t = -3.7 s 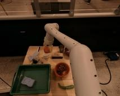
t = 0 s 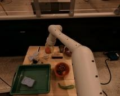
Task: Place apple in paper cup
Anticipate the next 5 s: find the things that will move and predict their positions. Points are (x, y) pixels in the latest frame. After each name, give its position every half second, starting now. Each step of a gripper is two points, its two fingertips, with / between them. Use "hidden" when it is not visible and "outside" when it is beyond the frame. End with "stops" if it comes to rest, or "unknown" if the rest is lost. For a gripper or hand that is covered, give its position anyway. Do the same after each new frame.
red apple: (48, 50) (48, 50) (48, 50) (47, 50) (46, 50) (46, 53) stops
robot's right gripper: (48, 51)/(47, 51) (47, 51)/(47, 50) (48, 51)/(47, 50) (49, 53)/(44, 49) (51, 54)/(42, 47) stops

